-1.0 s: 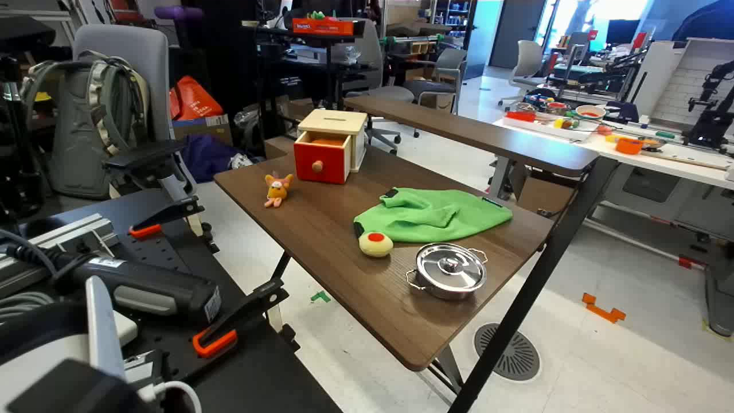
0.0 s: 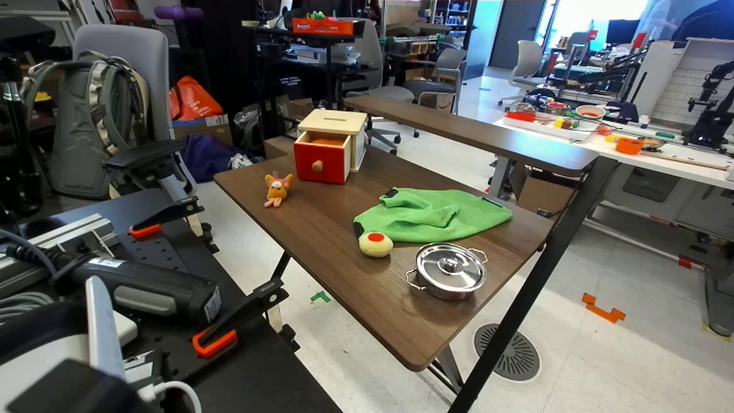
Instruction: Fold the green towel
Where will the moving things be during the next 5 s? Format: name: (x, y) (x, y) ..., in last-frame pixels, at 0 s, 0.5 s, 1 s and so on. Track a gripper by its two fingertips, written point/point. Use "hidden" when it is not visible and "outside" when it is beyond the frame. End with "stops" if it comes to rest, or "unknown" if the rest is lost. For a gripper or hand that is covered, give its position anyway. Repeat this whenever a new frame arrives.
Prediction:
gripper: outside (312, 39)/(267, 46) (373, 83)/(321, 102) (375, 84)/(324, 103) (371, 125)/(317, 137) (364, 173)/(309, 178) (359, 199)/(304, 200) (361, 214)/(308, 211) (371, 212)/(326, 211) (372, 223)/(327, 222) (362, 226)/(333, 226)

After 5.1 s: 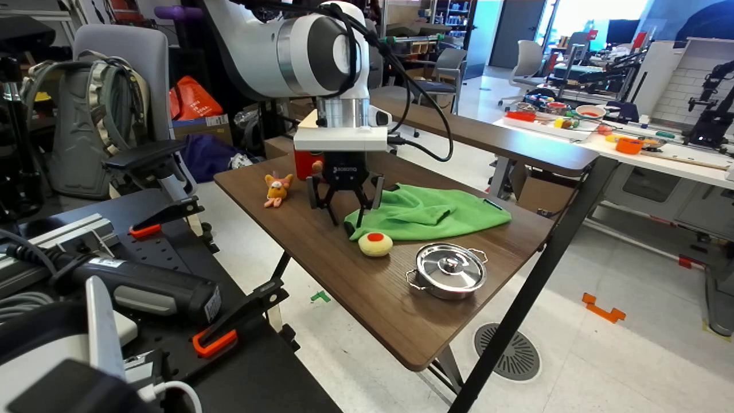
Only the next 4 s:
green towel: (428, 213) (425, 211) (416, 209) (411, 207) (417, 205) stops
gripper: (360, 227)/(337, 227) (352, 230)/(347, 230) (338, 228)/(333, 228) (333, 198)/(328, 198) (363, 152)/(358, 152) (391, 155)/(386, 154) (413, 175)/(408, 174) (424, 200)/(419, 199) (436, 214)/(424, 212)

